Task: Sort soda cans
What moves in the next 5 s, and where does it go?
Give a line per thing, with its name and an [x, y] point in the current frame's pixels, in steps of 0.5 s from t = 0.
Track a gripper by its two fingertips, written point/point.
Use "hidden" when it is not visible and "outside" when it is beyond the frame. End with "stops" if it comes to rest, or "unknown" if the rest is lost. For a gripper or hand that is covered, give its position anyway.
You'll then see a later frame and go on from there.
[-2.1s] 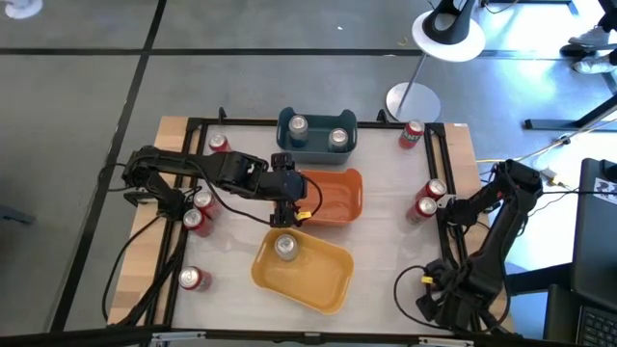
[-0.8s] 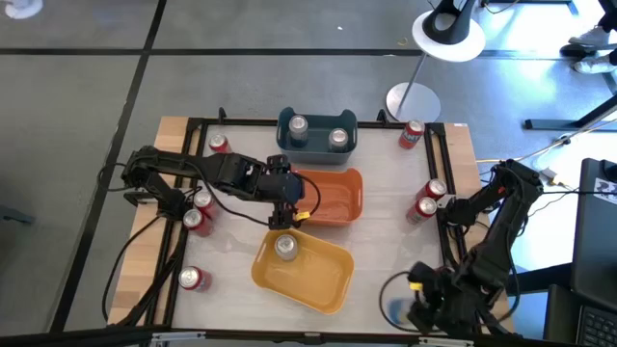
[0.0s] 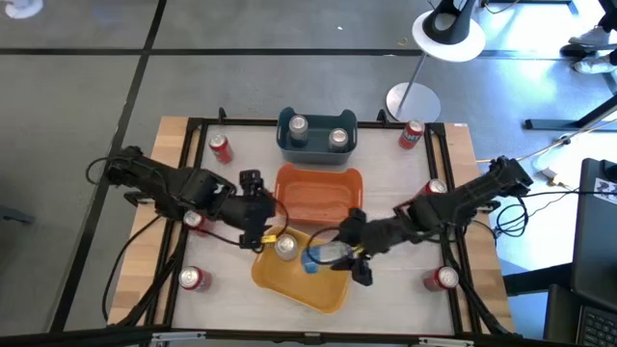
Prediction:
light blue soda can: [324, 255] [319, 250] [317, 219] [339, 121] [342, 109] [324, 130] [319, 139] stops
robot's left gripper: [270, 195]/[271, 224] [249, 202]/[253, 228] [255, 205]/[259, 230] [260, 190]/[267, 214] [261, 187]/[271, 209] [261, 184]/[273, 204] [262, 184]/[273, 205] [265, 188]/[276, 209] stops
robot's right gripper: [331, 264]/[331, 243] [327, 255]/[327, 235] [326, 224]/[328, 204] [346, 128]/[353, 111] [339, 109]/[346, 95] [329, 135]/[334, 120] [324, 146]/[329, 132] [329, 149]/[334, 135] [331, 154]/[336, 140] [325, 153]/[332, 137] [331, 153]/[337, 136]

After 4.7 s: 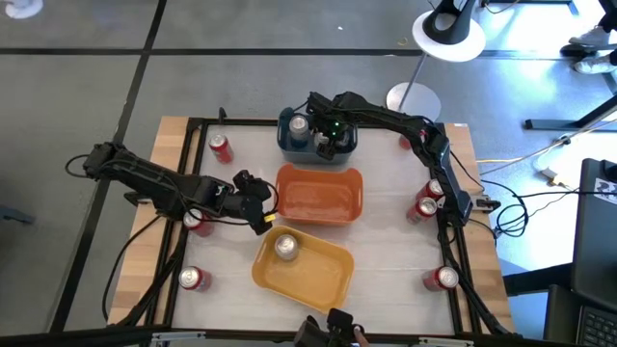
light blue soda can: [286, 247] [286, 247] [286, 247] hidden hidden [262, 291] [262, 291] [262, 291] [265, 297] [271, 307] [274, 305]
yellow plastic tray: [303, 269] [303, 269] [303, 269] [299, 270] [294, 271] [286, 272] [282, 272] [282, 272] [284, 273] [288, 276] [288, 277]
robot's left gripper: [268, 188]/[278, 210] [268, 188]/[279, 209] [282, 215]/[287, 238] [291, 235]/[296, 259] [288, 232]/[294, 256] [285, 231]/[291, 254] [277, 234]/[281, 259] [279, 239]/[277, 266] [287, 244]/[283, 271] [295, 241]/[292, 269] [296, 240]/[293, 268]
robot's right gripper: [325, 153]/[331, 137] [336, 146]/[343, 129] [336, 157]/[342, 136] [340, 169]/[344, 147] [342, 170]/[346, 148] [343, 173]/[346, 152] [347, 198]/[350, 173] [343, 250]/[351, 227] [303, 270]/[311, 248] [304, 269]/[312, 247] [308, 266]/[317, 244]

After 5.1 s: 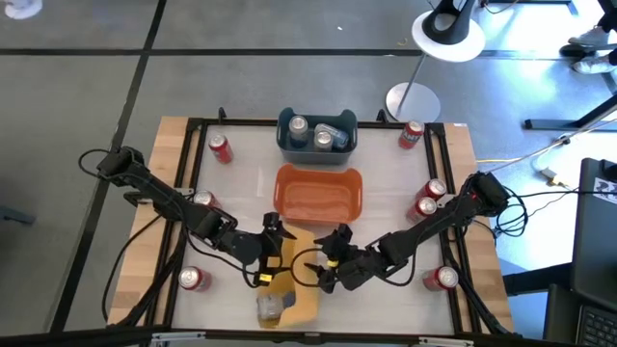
light blue soda can: [275, 305] [264, 308] [264, 308] [264, 308] [264, 308] [269, 299] [275, 262] [284, 195] [292, 136] [294, 139] [295, 142]
yellow plastic tray: [288, 277] [267, 286] stops
robot's left gripper: [297, 239]/[294, 267] [301, 234]/[298, 262] [264, 267]/[256, 294] [266, 287]/[260, 314] [267, 293]/[263, 320] [277, 280]/[274, 304] [282, 253]/[279, 275] [292, 150]/[297, 170] [288, 125]/[297, 139] [293, 141]/[302, 153] [293, 140]/[303, 154]
robot's right gripper: [308, 266]/[317, 244] [319, 263]/[329, 243] [322, 261]/[332, 240] [323, 260]/[333, 240] [322, 260]/[333, 240] [322, 260]/[333, 240] [334, 252]/[344, 231] [329, 230]/[339, 210] [329, 211]/[337, 190] stops

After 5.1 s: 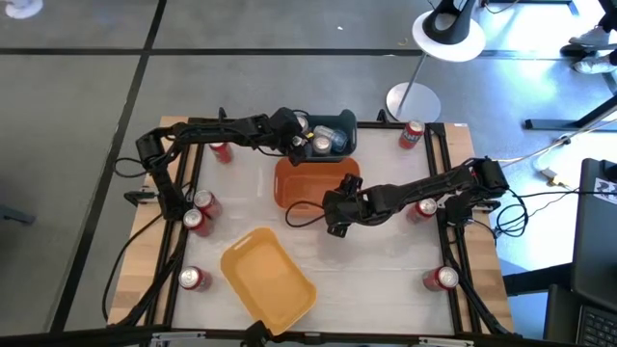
robot's left gripper: [292, 140]/[303, 154] [291, 139]/[302, 152] [291, 138]/[302, 151] [286, 124]/[297, 139] [231, 123]/[247, 136] [207, 129]/[226, 138] [209, 135]/[227, 144] [211, 142]/[228, 150] [213, 142]/[227, 150] [222, 140]/[235, 152] [241, 187]/[246, 205]

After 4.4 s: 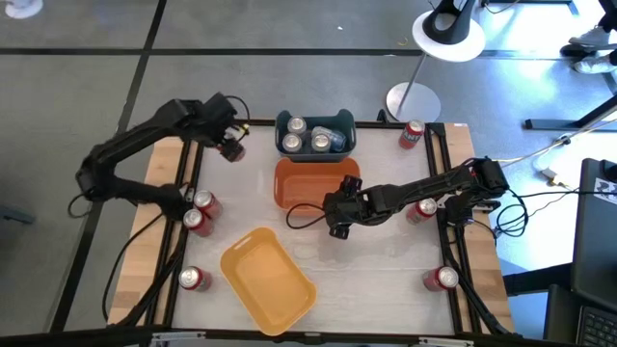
red soda can: [231, 147] hidden hidden hidden hidden hidden [260, 243] stops
robot's left gripper: [218, 137]/[232, 148] [237, 175]/[244, 191] [247, 221]/[253, 240] [258, 233]/[262, 252] [258, 230]/[263, 256] [246, 189]/[251, 216] [236, 181]/[247, 202] [249, 184]/[260, 205] stops
robot's right gripper: [329, 214]/[335, 193] [330, 214]/[336, 193] [332, 214]/[337, 193] [330, 215]/[336, 193] [327, 215]/[332, 194] [341, 205]/[350, 185] [388, 159]/[405, 144] [401, 120]/[420, 110] [406, 122]/[424, 115] [405, 129]/[423, 121] [404, 136]/[421, 128]

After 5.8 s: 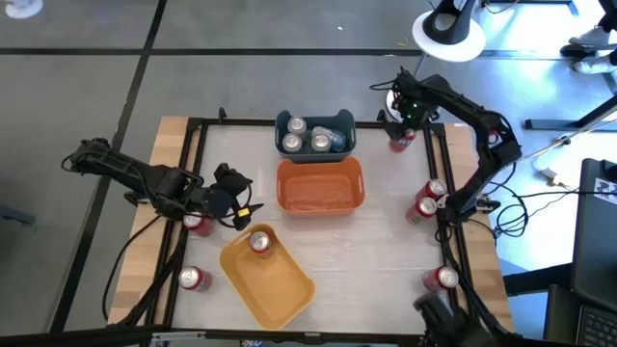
red soda can: [260, 243] [260, 243] [260, 243] [260, 243] [260, 243] [260, 243] [262, 244] [273, 247] [288, 251] stops
red soda can: [403, 138] [379, 160] [334, 215] [300, 253] [287, 265] [285, 265] [299, 276] [309, 284] hidden hidden hidden
yellow plastic tray: [267, 277] [267, 277] [267, 277] [267, 277] [267, 277] [267, 277] [273, 274] [292, 271] [315, 269] stops
robot's left gripper: [254, 183]/[264, 204] [253, 189]/[262, 211] [246, 198]/[256, 218] [239, 216]/[246, 238] stops
robot's right gripper: [398, 138]/[411, 132] [383, 156]/[394, 146] [343, 219]/[342, 201] [305, 273]/[303, 250] [292, 271]/[293, 250] [288, 270]/[288, 250] [305, 290]/[300, 270] [333, 274]/[331, 255] [344, 267]/[343, 247] [347, 271]/[346, 246] [336, 275]/[336, 247]

